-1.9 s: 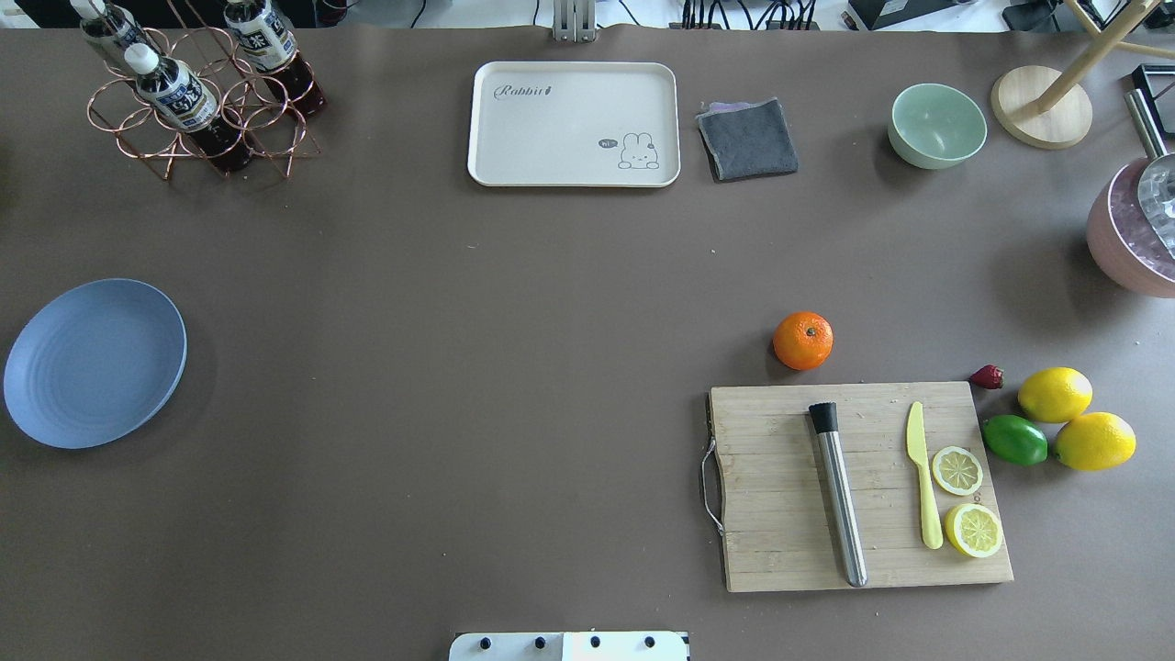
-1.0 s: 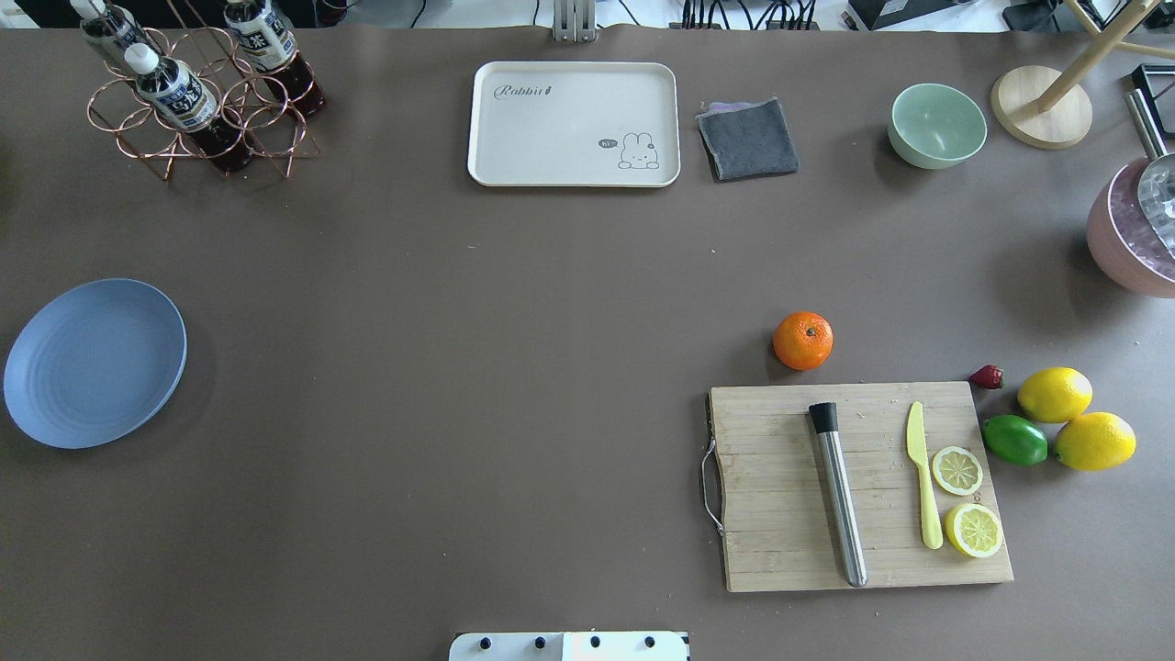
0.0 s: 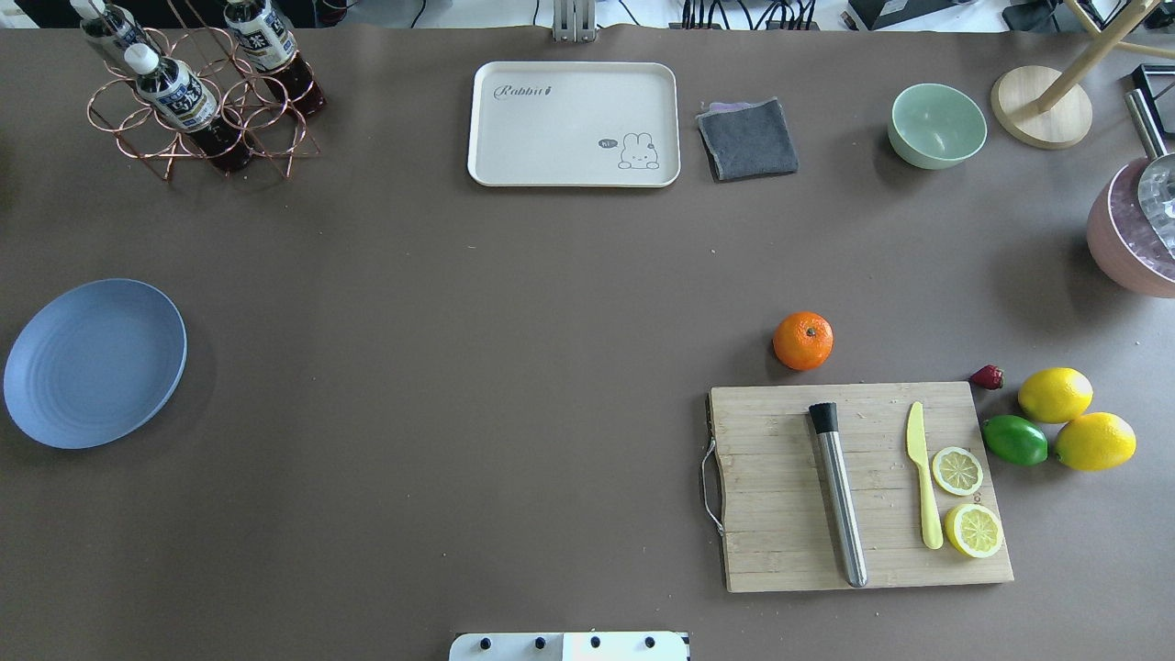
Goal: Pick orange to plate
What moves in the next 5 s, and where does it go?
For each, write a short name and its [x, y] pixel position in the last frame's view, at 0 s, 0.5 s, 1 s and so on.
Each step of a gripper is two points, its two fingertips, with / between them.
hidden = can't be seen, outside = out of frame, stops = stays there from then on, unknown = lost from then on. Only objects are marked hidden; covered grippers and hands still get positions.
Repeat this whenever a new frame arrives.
blue plate: [96, 364] [96, 364] [96, 364] [96, 364] [98, 363] [145, 355] [254, 334] [405, 345] [513, 393] [555, 415] [558, 418]
robot's left gripper: outside outside outside/[37, 337] [3, 349]/[50, 349] [17, 359]/[54, 360] [48, 351]/[51, 351] [154, 335]/[156, 334] [323, 363]/[326, 362] [436, 412]/[438, 411] [471, 436]/[473, 435] [473, 437]/[476, 436]
robot's right gripper: outside outside outside outside outside outside [1155, 249]/outside [986, 264]/[1050, 259] [833, 305]/[897, 303] [790, 331]/[854, 326] [773, 341]/[837, 337]

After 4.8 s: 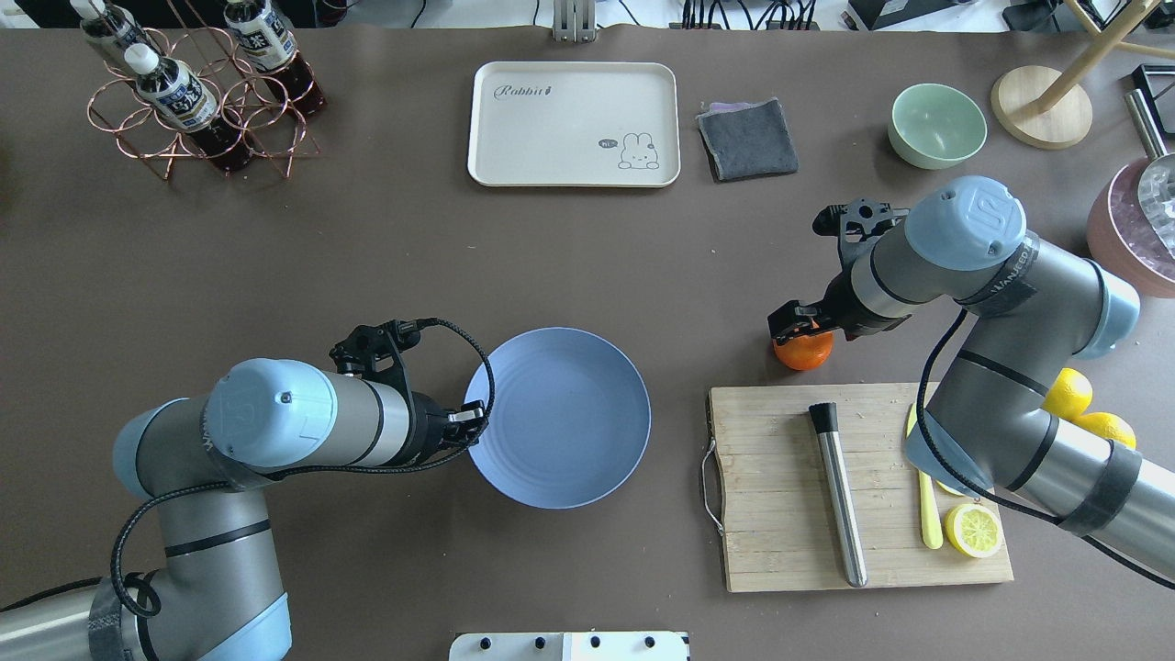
orange: [802, 340] [802, 340] [786, 334] [684, 359] [593, 404] [566, 430] stops
robot's left gripper: [473, 437]/[475, 436] [470, 438]/[476, 436] [454, 439]/[491, 425] [388, 404]/[436, 390] [302, 379]/[352, 373] [290, 375]/[340, 368] [287, 374]/[338, 367] [231, 344]/[282, 337] [18, 346]/[70, 345] outside outside
robot's right gripper: [779, 338]/[842, 333] [769, 345]/[832, 341] [763, 340]/[813, 338] [658, 330]/[711, 334] [558, 409]/[615, 413] [536, 434]/[591, 437] [525, 429]/[591, 432] [593, 366]/[665, 371] [859, 296]/[927, 286] [1123, 304]/outside outside

